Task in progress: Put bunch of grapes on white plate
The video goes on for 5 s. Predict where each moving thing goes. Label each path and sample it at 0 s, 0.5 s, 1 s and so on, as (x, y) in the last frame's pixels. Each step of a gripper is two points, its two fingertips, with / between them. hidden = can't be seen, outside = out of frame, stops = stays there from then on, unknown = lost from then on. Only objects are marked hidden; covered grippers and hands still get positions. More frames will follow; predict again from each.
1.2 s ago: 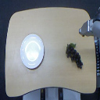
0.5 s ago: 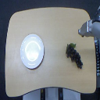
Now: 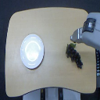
bunch of dark grapes: (74, 55) (74, 55) (74, 55) (74, 55) (74, 55) (74, 55) (73, 55) (73, 56) (72, 55) (70, 51) (63, 49)
grey robot gripper: (75, 42)/(86, 42) (68, 49)/(80, 48) (67, 51)/(79, 51) (68, 53)/(79, 52) (68, 55)/(79, 54) (69, 55)/(78, 54) (69, 56)/(77, 55) (70, 56)/(75, 55) (70, 55)/(74, 54) (68, 50)/(73, 49) (61, 48)/(66, 48)

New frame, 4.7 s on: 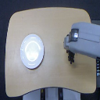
bunch of dark grapes: (69, 48) (59, 49) (48, 50) (41, 51) (33, 51) (28, 51) (29, 50) stops
grey robot gripper: (67, 48)/(72, 47) (56, 49)/(61, 48) (46, 49)/(51, 49) (38, 50)/(43, 49) (31, 50)/(36, 50) (25, 50)/(30, 50) (27, 49)/(31, 48) (26, 49)/(31, 49) (24, 49)/(33, 48) (23, 48)/(34, 47) (22, 44)/(34, 43)

